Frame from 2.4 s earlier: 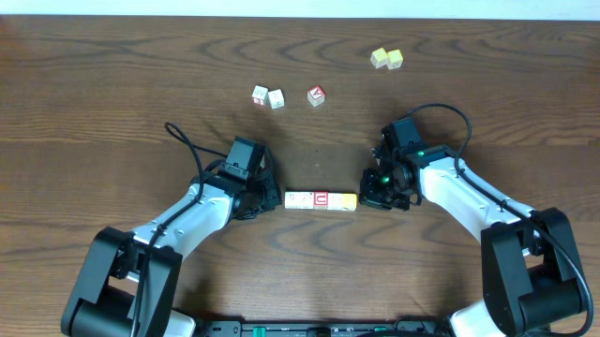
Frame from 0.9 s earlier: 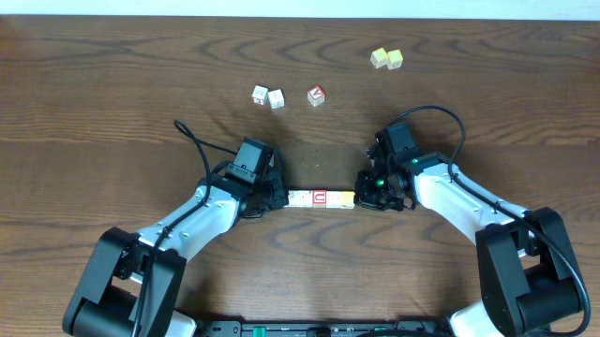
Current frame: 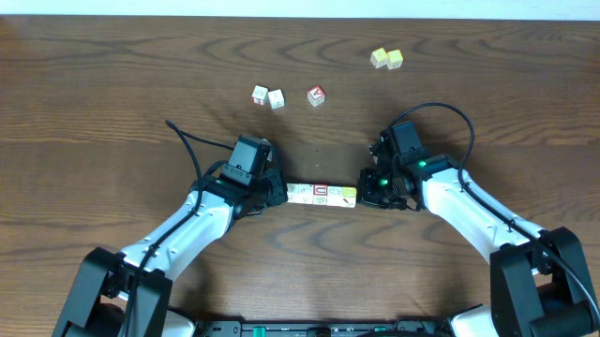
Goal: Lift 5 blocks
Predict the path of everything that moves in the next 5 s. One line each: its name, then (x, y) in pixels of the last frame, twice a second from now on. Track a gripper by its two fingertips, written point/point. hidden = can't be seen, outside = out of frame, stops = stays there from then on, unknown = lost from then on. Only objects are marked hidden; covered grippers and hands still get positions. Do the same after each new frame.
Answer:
white picture block: (293, 193) (293, 190) (293, 185) (290, 186) (290, 184) (290, 181) stops
white letter block: (307, 194) (307, 190) (307, 186) (305, 185) (305, 182) stops
block with red U: (321, 195) (321, 191) (322, 188) (320, 184) (321, 182) stops
white picture block: (335, 196) (336, 192) (337, 189) (335, 184) (336, 181) stops
yellow-faced hammer block: (349, 197) (350, 193) (352, 191) (351, 184) (352, 180) stops
robot's left gripper: (281, 190)/(282, 189) (281, 187)/(282, 186) (281, 181)/(283, 181) (280, 183)/(281, 183) (279, 177)/(280, 177) stops
robot's right gripper: (356, 197)/(356, 197) (357, 193)/(357, 193) (359, 190)/(359, 190) (358, 184)/(358, 184) (359, 179)/(359, 179) stops

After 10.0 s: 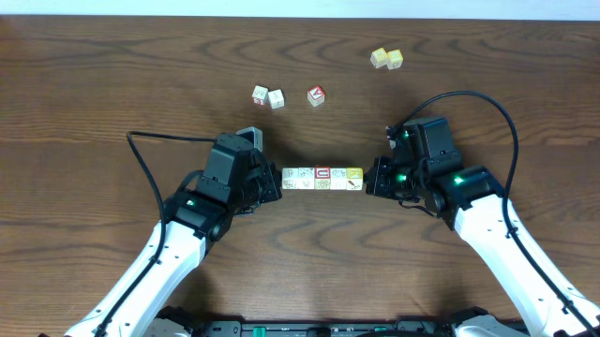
white picture block: (291, 178) (291, 178) (291, 178) (291, 178) (291, 184) (292, 185) (302, 194) (303, 194) (302, 196) (299, 197) (297, 196)
white letter block: (307, 178) (307, 178) (307, 178) (307, 178) (306, 183) (307, 184) (315, 191) (316, 194) (316, 196) (313, 197) (311, 196)
block with red U: (322, 178) (322, 178) (322, 178) (322, 178) (321, 182) (322, 184) (329, 187) (330, 193) (329, 197) stops
white picture block: (338, 179) (338, 179) (338, 179) (338, 179) (337, 181) (337, 183) (343, 184) (344, 193) (343, 198) stops
yellow-faced hammer block: (354, 179) (354, 179) (354, 179) (354, 179) (352, 179) (352, 183) (357, 181) (358, 193) (357, 199) (354, 196) (353, 196)
robot's left gripper: (279, 175)/(281, 175) (279, 175)/(281, 175) (279, 175)/(281, 175) (280, 175)/(281, 175) (281, 182)/(282, 182) (281, 183)/(282, 183) (293, 192)/(294, 192) (293, 189)/(294, 189) (290, 192)/(291, 192) (287, 195)/(288, 195) (285, 194)/(286, 193)
robot's right gripper: (362, 178)/(362, 178) (362, 178)/(362, 178) (362, 178)/(362, 178) (362, 178)/(362, 178) (360, 177)/(360, 177) (359, 181)/(359, 181) (365, 177)/(365, 177) (367, 194)/(367, 194) (364, 195)/(364, 195) stops

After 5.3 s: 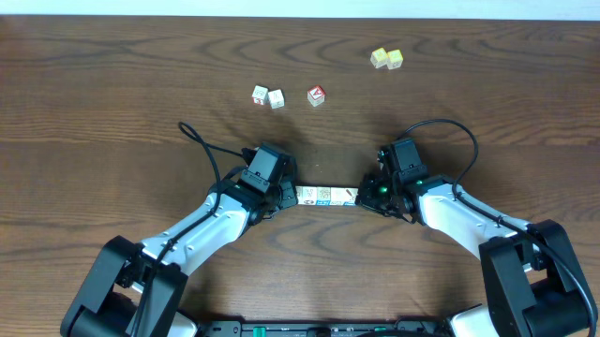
robot's left gripper: (283, 192)/(284, 192) (281, 191)/(283, 191) (266, 192)/(268, 192) (217, 196)/(249, 188) (209, 202)/(244, 193) stops
robot's right gripper: (358, 198)/(358, 198) (359, 203)/(359, 203) (376, 209)/(376, 209) (390, 209)/(405, 213) (386, 235)/(433, 243) (386, 235)/(433, 243) (390, 233)/(437, 243) (444, 223)/(490, 237) (456, 209)/(509, 211) (446, 186)/(500, 185) (442, 190)/(494, 191)

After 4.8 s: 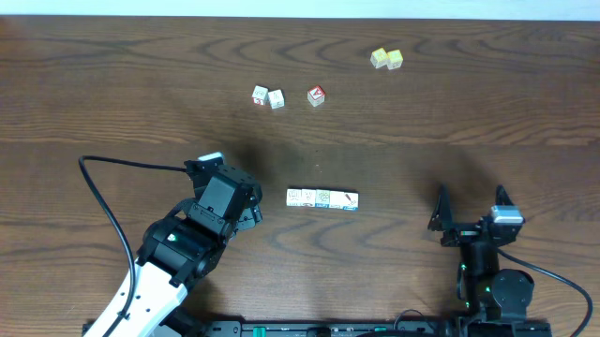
robot's left gripper: (211, 204)/(246, 194) (211, 204)/(246, 194) (211, 204)/(246, 194) (211, 204)/(246, 194) (209, 206)/(245, 197) (187, 195)/(224, 188) (156, 206)/(194, 201) (157, 198)/(193, 194) (155, 192)/(191, 188) (146, 195)/(182, 189) (150, 194)/(188, 190)

